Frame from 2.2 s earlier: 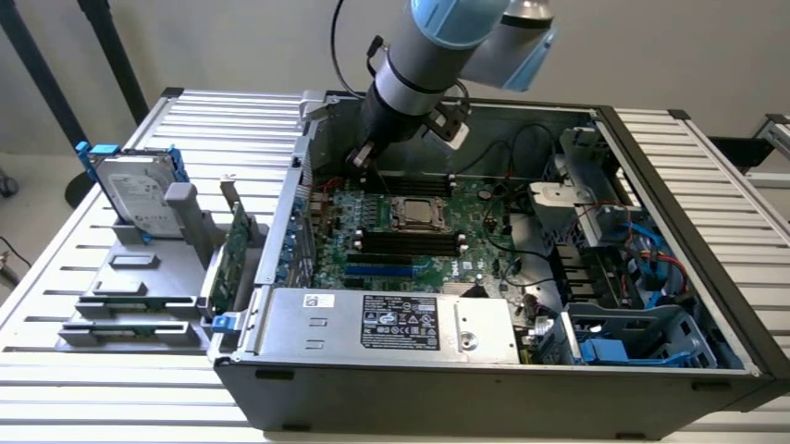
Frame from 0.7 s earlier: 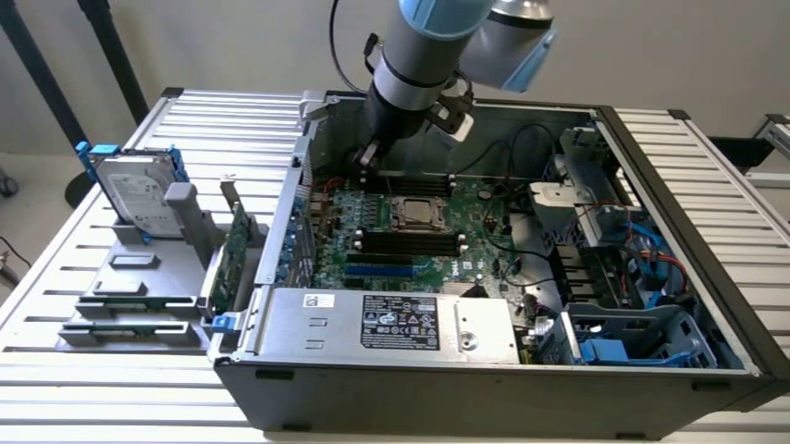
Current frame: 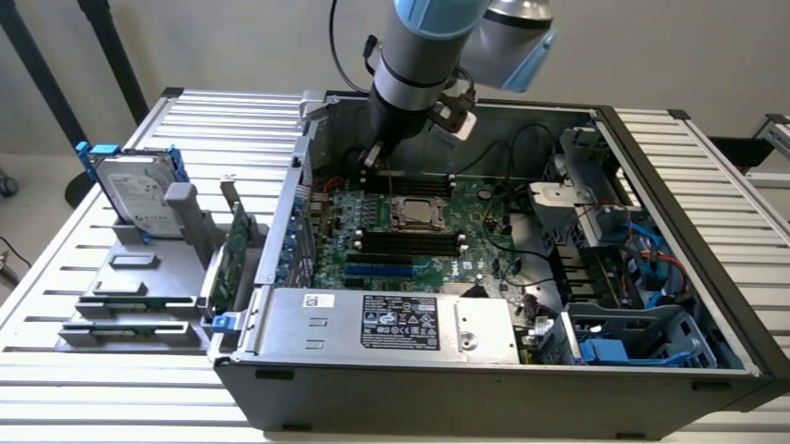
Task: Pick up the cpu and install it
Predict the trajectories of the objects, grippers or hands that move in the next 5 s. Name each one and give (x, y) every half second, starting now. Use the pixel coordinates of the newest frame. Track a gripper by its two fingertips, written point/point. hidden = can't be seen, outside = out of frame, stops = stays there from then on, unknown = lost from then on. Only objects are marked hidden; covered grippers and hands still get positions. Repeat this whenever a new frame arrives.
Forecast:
metal CPU socket lever: (391, 179) (395, 180) (401, 181) (409, 183) stops
gripper: (380, 168)/(380, 167) (385, 168)/(385, 168) (392, 168)/(392, 168) (394, 170)/(394, 170) (394, 176)/(394, 175) (394, 181)/(394, 180) (394, 185)/(394, 185) (393, 189)/(394, 189) stops

